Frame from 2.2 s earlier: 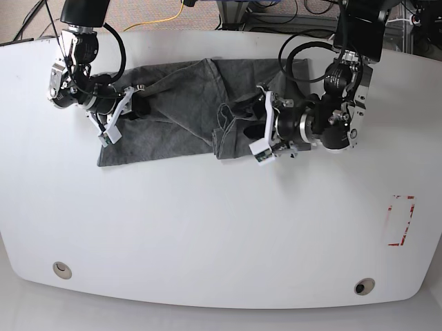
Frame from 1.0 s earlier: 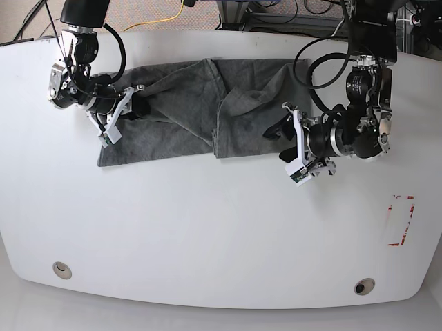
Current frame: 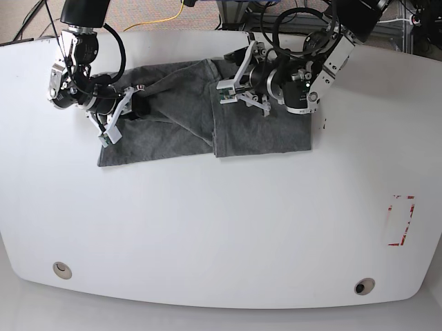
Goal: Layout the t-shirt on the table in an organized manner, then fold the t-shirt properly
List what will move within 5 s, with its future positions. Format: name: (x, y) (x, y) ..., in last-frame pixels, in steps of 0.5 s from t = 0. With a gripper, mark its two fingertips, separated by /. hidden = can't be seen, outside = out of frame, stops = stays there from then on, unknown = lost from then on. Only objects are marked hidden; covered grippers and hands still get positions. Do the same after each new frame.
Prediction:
grey t-shirt: (204, 112) (204, 112) (204, 112) (202, 112) (201, 112) (201, 112) (201, 112) (201, 113) (191, 118) (170, 117) (168, 113)
robot's left gripper: (230, 81)/(225, 64) (243, 115)/(235, 97) (292, 133)/(282, 121) (284, 118)/(282, 115) (286, 119)/(283, 116) (287, 119)/(285, 116) (287, 120)/(285, 117) (287, 120)/(285, 117) (260, 121)/(259, 118) (215, 119)/(213, 116) (202, 117)/(200, 114)
robot's right gripper: (147, 113)/(140, 116) (147, 113)/(140, 116) (147, 113)/(140, 116) (151, 121)/(143, 125) (119, 154)/(94, 158) (104, 138)/(86, 131) (124, 133)/(107, 128) (137, 125)/(130, 124) (121, 139)/(120, 140) (143, 141)/(141, 142) (166, 134)/(164, 136)

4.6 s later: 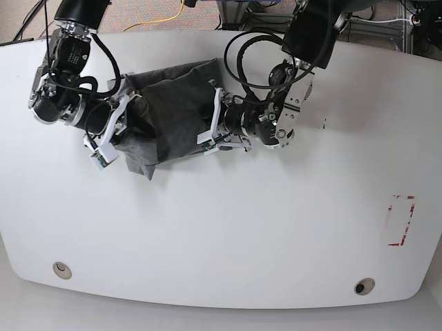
grey t-shirt: (168, 114) (168, 113) (168, 112) (178, 115) (183, 117) (186, 117) (188, 118) (188, 118) (188, 117) (198, 114) (210, 123)
robot's left gripper: (207, 117)/(205, 114) (202, 117)/(200, 114) (202, 118)/(200, 115) (210, 124)/(208, 122) (223, 136)/(221, 133) (229, 158)/(226, 155) (286, 168)/(282, 165) (312, 158)/(308, 156) (318, 159)/(313, 156) (317, 158)/(312, 156) (320, 150)/(315, 148)
robot's right gripper: (150, 139)/(148, 141) (169, 131)/(165, 135) (182, 120)/(157, 142) (191, 101)/(167, 126) (165, 112)/(138, 135) (163, 107)/(136, 128) (168, 127)/(140, 144) (178, 133)/(153, 143) (185, 139)/(183, 140) (221, 143)/(220, 145) (234, 148)/(217, 161)

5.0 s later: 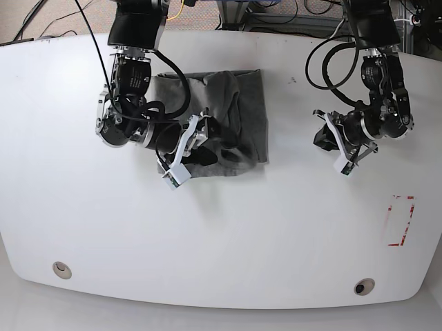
grey t-shirt: (210, 123) (209, 123) (195, 121) (184, 120) (184, 120) (184, 120) (184, 120) (184, 120) (183, 117) (177, 114) (194, 114)
robot's left gripper: (320, 150)/(315, 148) (299, 142)/(295, 139) (263, 134)/(259, 131) (245, 128)/(241, 124) (246, 128)/(243, 125) (246, 132)/(242, 129) (237, 134)/(234, 130) (211, 108)/(208, 102) (208, 89)/(206, 83) (221, 114)/(219, 108) (224, 150)/(222, 145)
robot's right gripper: (234, 148)/(217, 161) (232, 138)/(205, 160) (206, 104)/(177, 127) (208, 88)/(180, 111) (234, 64)/(210, 93) (241, 68)/(220, 103) (175, 135)/(146, 162) (149, 174)/(143, 178) (180, 165)/(174, 169) (153, 149)/(147, 152) (168, 135)/(161, 139)

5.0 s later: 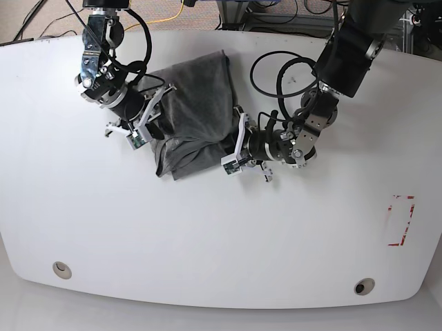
grey t-shirt: (194, 114) (192, 116) (193, 116) (199, 119) (204, 122) (209, 125) (211, 125) (212, 126) (212, 126) (229, 134) (275, 141)
robot's left gripper: (224, 150)/(222, 145) (208, 174)/(206, 168) (220, 121)/(217, 115) (228, 118)/(225, 114) (251, 139)/(248, 134) (248, 128)/(245, 124) (260, 131)/(257, 127) (228, 170)/(224, 165) (175, 166)/(170, 161) (189, 143)/(185, 139) (242, 153)/(238, 150)
robot's right gripper: (168, 135)/(161, 139) (141, 148)/(134, 152) (143, 123)/(136, 127) (160, 113)/(154, 116) (174, 114)/(167, 118) (169, 126)/(162, 129) (162, 140)/(155, 143) (116, 160)/(108, 163) (102, 156)/(94, 158) (99, 151)/(90, 154) (99, 147)/(91, 149)

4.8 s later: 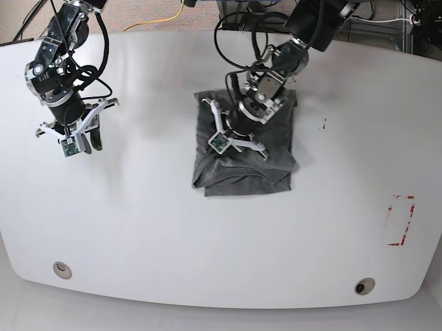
grey t-shirt: (245, 143) (321, 139) (388, 135) (416, 126) (428, 121) stops
robot's left gripper: (215, 153)/(211, 149) (289, 151)/(285, 148) (364, 143)/(360, 139) (391, 135)/(388, 131) (403, 135)/(400, 132) (364, 190)/(359, 187) (323, 170)/(318, 168) (325, 83)/(320, 80) (332, 7)/(327, 5) outside outside
robot's right gripper: (99, 150)/(90, 153) (99, 146)/(91, 149) (105, 143)/(97, 145) (106, 138)/(98, 140) (106, 135)/(98, 138) (101, 168)/(93, 171) (119, 153)/(111, 156) (114, 79)/(106, 81) (124, 12)/(116, 14) outside outside

